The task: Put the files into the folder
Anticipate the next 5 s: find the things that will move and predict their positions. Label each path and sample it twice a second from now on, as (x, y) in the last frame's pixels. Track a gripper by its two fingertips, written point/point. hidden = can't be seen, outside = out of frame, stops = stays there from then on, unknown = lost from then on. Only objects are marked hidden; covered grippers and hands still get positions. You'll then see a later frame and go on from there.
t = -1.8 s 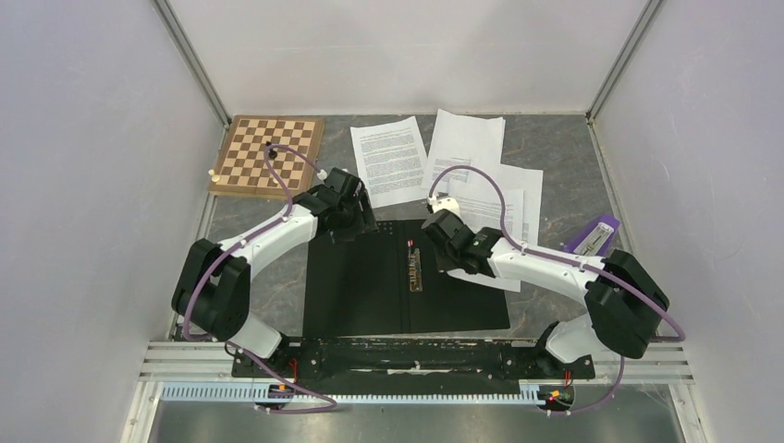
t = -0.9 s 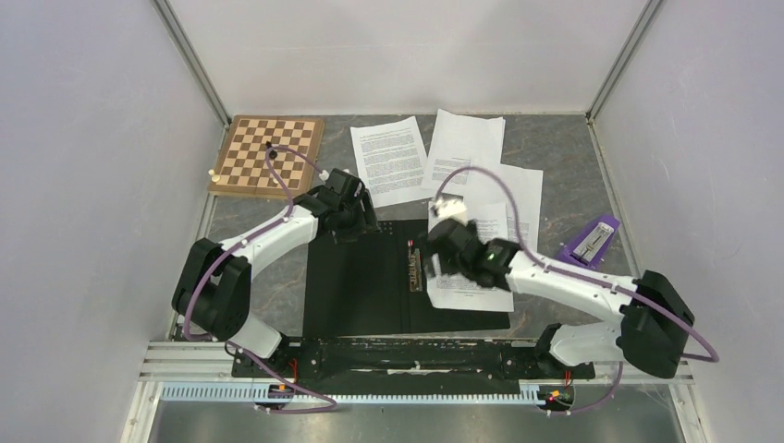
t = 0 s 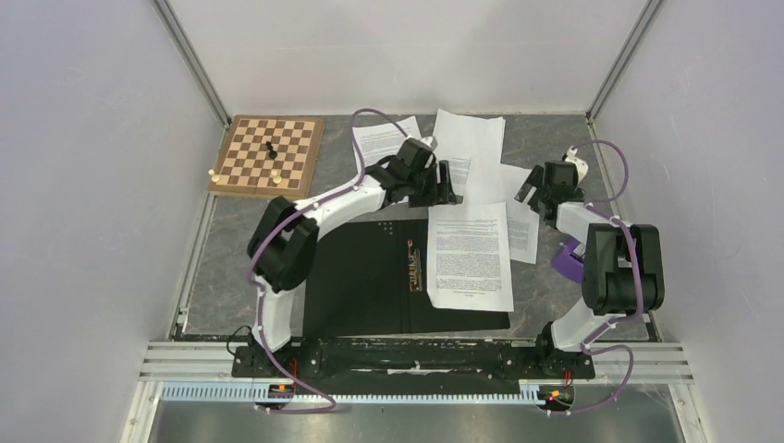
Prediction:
printed sheet with dense text: (469, 257) (469, 256) (468, 254) (470, 254) (470, 263) (469, 275) stops
white sheet with short text: (502, 212) (501, 211) (498, 208) (495, 204) (495, 206) (501, 214) (501, 214) (501, 214) (502, 215) (503, 216) (492, 229)
robot's left gripper: (435, 204)/(456, 202) (460, 193)/(479, 191) (465, 191)/(479, 190) (471, 190)/(473, 190) (466, 181)/(466, 181) (435, 215)/(435, 215) (454, 181)/(467, 181) (455, 175)/(469, 175) (463, 176)/(473, 175) (470, 177)/(470, 177) (459, 194)/(459, 194)
robot's right gripper: (524, 195)/(552, 211) (513, 192)/(540, 207) (503, 187)/(529, 201) (500, 188)/(525, 202) (488, 182)/(512, 194) (482, 207)/(510, 216) (495, 190)/(523, 200) (494, 192)/(523, 203) (494, 193)/(522, 203) (493, 193)/(521, 203) (485, 216)/(516, 223)

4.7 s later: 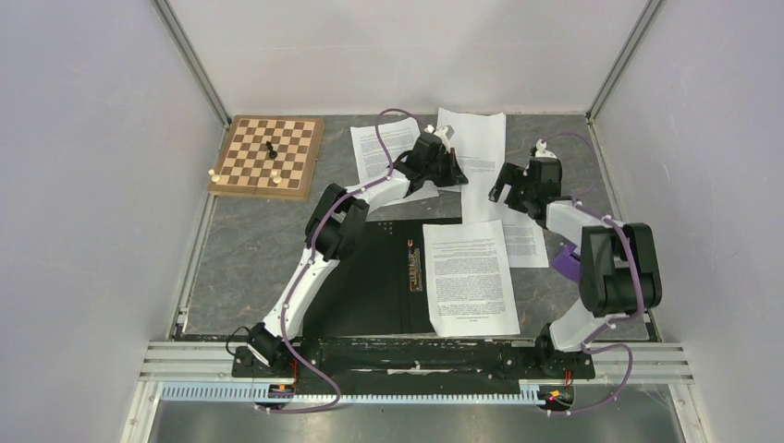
white sheet with short text: (503, 218) (484, 237) (465, 257) (461, 262) (458, 264) (457, 266) (458, 269) (457, 274) (459, 273) (461, 269) (462, 267)
robot's left gripper: (468, 182)/(468, 182) (452, 204)/(452, 204) (440, 212)/(440, 212) (428, 221)/(428, 221) (422, 222)/(422, 222) (420, 223)/(420, 223) (420, 229)/(420, 229) (419, 235)/(419, 235) (419, 236)/(419, 236) (416, 232)/(416, 232) (409, 229)/(421, 230)
robot's right gripper: (491, 194)/(519, 203) (481, 237)/(511, 242) (474, 250)/(502, 251) (477, 254)/(494, 254) (487, 256)/(487, 256) (497, 246)/(497, 246) (491, 246)/(491, 246) (491, 237)/(491, 237) (489, 238)/(490, 238) (487, 226)/(487, 226) (483, 232)/(483, 232)

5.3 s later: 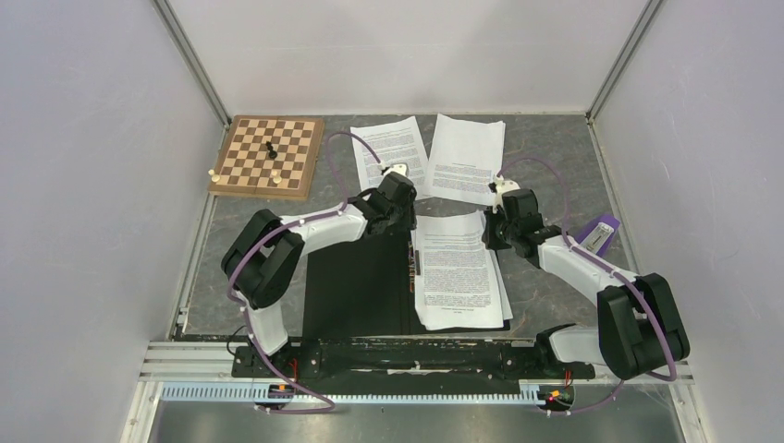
robot's left gripper: (402, 221)/(415, 221) (400, 221)/(400, 221) (409, 217)/(409, 217) (410, 220)/(410, 220) (413, 219)/(413, 219) (413, 218)/(413, 218) (397, 205)/(407, 204) (422, 169)/(437, 167) (428, 150)/(445, 147) (429, 137)/(446, 130) (432, 136)/(446, 128)
robot's right gripper: (483, 238)/(483, 238) (480, 230)/(480, 230) (476, 235)/(495, 230) (476, 258)/(510, 256) (468, 280)/(501, 281) (472, 271)/(507, 271) (482, 208)/(515, 215) (481, 174)/(510, 184) (480, 157)/(507, 167) (489, 130)/(512, 143) (486, 126)/(501, 136)

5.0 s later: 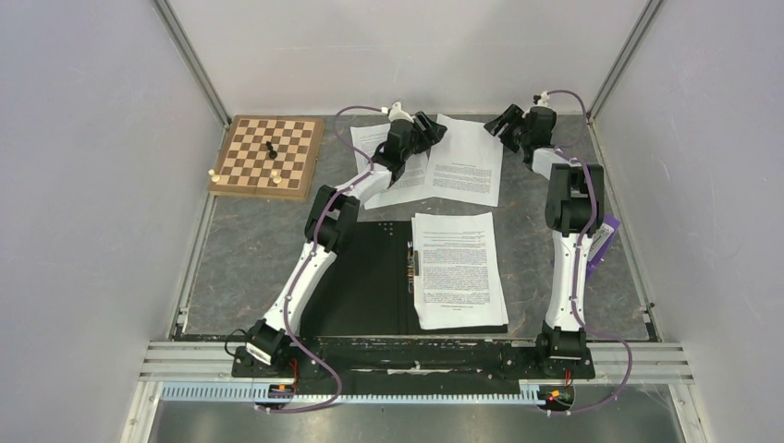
half-printed white sheet: (466, 160) (462, 160) (473, 144) (494, 110) (478, 217) (472, 286) (469, 275) (459, 269) stops
robot's left gripper: (432, 136)/(446, 128) (435, 136)/(449, 128) (433, 129)/(447, 122) (379, 158)/(395, 149) (355, 229)/(371, 221) (359, 260)/(373, 254) (359, 259)/(373, 254) (360, 259)/(373, 254) (360, 258)/(373, 254) (358, 259)/(375, 253) (360, 192)/(379, 183)
robot's right gripper: (486, 127)/(499, 137) (487, 138)/(489, 140) (496, 97)/(496, 97) (485, 77)/(486, 77) (494, 161)/(494, 161) (490, 241)/(491, 242) (488, 232)/(488, 232) (482, 229)/(482, 230) (479, 231)/(479, 231) (472, 228)/(489, 234) (449, 187)/(478, 189)

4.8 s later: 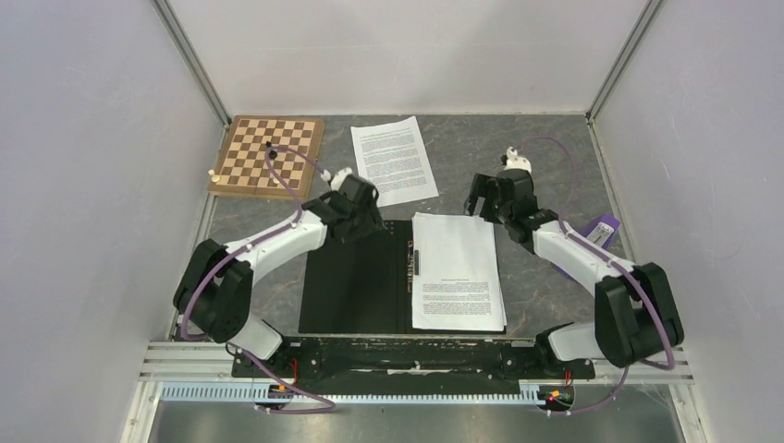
fully printed white sheet: (393, 162) (393, 162) (393, 162) (394, 162) (399, 162) (400, 167) (388, 101) (406, 139) (409, 146) (411, 160) (438, 200)
robot's left gripper: (359, 231)/(379, 223) (353, 163)/(369, 152) (349, 125)/(363, 114) (349, 128)/(359, 117) (358, 131)/(364, 124) (370, 130)/(370, 130) (410, 65)/(410, 65) (422, 89)/(422, 89) (412, 78)/(412, 78) (397, 85)/(397, 85) (409, 142)/(409, 142)
robot's right gripper: (466, 203)/(496, 208) (418, 149)/(444, 148) (410, 130)/(429, 136) (409, 137)/(426, 143) (411, 137)/(428, 144) (416, 126)/(435, 130) (444, 129)/(464, 124) (461, 149)/(477, 131) (453, 155)/(466, 134) (425, 172)/(429, 160) (445, 159)/(445, 159)

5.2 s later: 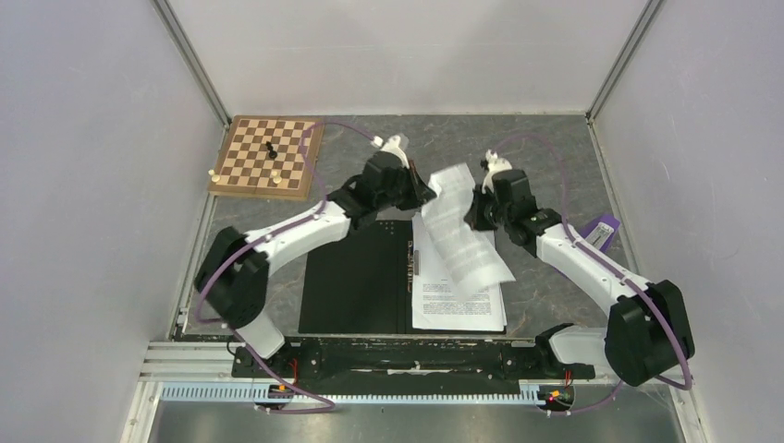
fully printed white sheet: (463, 229) (465, 249) (463, 262) (458, 267) stops
robot's left gripper: (434, 193)/(434, 193) (428, 215)/(441, 212) (401, 209)/(422, 205) (384, 242)/(402, 239) (387, 242)/(404, 239) (391, 241)/(407, 237) (405, 229)/(421, 228) (404, 231)/(421, 231) (406, 227)/(415, 228) stops
robot's right gripper: (466, 218)/(466, 218) (480, 245)/(480, 245) (478, 249)/(479, 249) (470, 253)/(470, 253) (467, 259)/(468, 259) (466, 259)/(487, 259) (472, 242)/(501, 239) (472, 234)/(498, 232) (476, 231)/(501, 230) (477, 223)/(496, 224) (478, 225)/(491, 225)

